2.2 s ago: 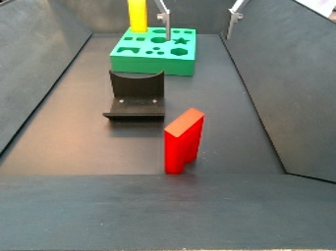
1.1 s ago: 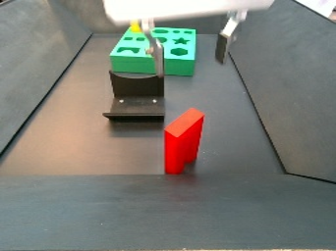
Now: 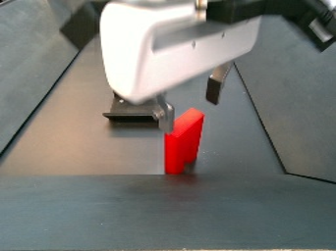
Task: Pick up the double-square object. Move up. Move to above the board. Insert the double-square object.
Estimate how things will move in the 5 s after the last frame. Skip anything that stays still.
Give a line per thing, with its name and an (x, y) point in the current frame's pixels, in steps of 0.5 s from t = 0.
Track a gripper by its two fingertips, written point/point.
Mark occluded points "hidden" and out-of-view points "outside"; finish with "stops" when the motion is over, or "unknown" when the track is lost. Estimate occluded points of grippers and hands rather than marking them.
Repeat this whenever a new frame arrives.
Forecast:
red double-square block: (183, 140) (184, 140) (185, 140) (187, 139) (190, 138) (192, 127) (193, 107) (196, 78) (199, 39) (199, 5) (192, 2)
gripper: (170, 126)/(210, 103) (169, 137)/(203, 111) (170, 147)/(202, 120) (181, 137)/(195, 125) (183, 137)/(197, 125) (184, 127)/(198, 115) (188, 107)/(202, 96) (189, 73)/(206, 62) (193, 27)/(212, 18) outside outside

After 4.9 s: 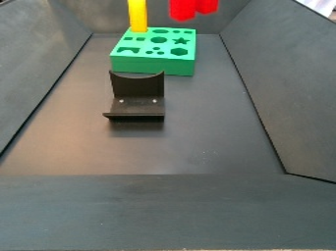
red double-square block: (192, 2) hidden hidden hidden hidden hidden hidden (146, 0) (138, 1) (131, 11) (130, 19)
gripper: outside outside outside outside outside outside outside outside outside outside/(136, 1) (123, 10)/(135, 11)

